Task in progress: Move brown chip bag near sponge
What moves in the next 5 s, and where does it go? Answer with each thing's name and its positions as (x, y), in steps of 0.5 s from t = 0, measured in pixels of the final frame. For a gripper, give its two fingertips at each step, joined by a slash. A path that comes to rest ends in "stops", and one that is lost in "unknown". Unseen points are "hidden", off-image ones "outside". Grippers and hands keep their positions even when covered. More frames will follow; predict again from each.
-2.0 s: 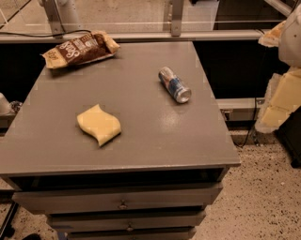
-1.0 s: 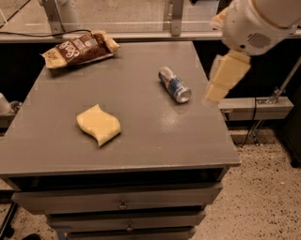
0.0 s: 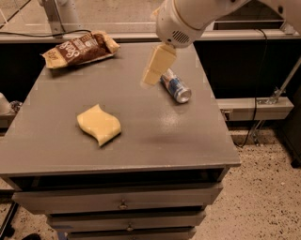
brown chip bag: (81, 50) (81, 50) (81, 50) (81, 50) (81, 50) (81, 50) (81, 50) (79, 48) (78, 47) (76, 49) (74, 51)
robot gripper: (144, 86)/(152, 15) (123, 80)/(130, 14) (102, 76)/(110, 15) (91, 75)/(99, 19) (87, 73)/(97, 21) (86, 71)/(97, 22) (85, 66)/(93, 28) (85, 59)/(90, 35) (86, 54)/(90, 41) (84, 51)/(88, 40) (82, 48)/(86, 39)

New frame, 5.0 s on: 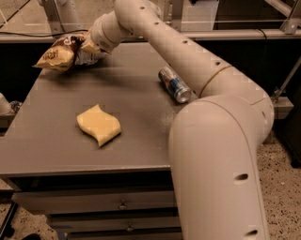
brown chip bag: (74, 51) (72, 58) (66, 71) (62, 81) (61, 88) (72, 89) (82, 88) (86, 87) (88, 85) stops
robot gripper: (82, 48)/(86, 39) (80, 52)/(84, 42) (72, 62)/(77, 52) (67, 72)/(71, 61) (64, 80)/(70, 70) (79, 83)/(84, 72) (89, 83)/(95, 72) (93, 82)/(99, 71) (93, 93)/(102, 64) (92, 106)/(107, 54) (92, 107)/(110, 49)

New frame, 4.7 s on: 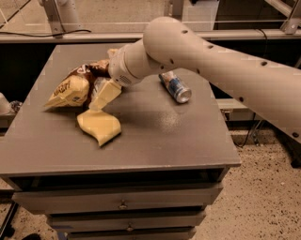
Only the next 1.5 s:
robot gripper: (92, 108)/(109, 51) (92, 106)/(111, 48) (97, 100)/(116, 42) (120, 90)/(144, 30)

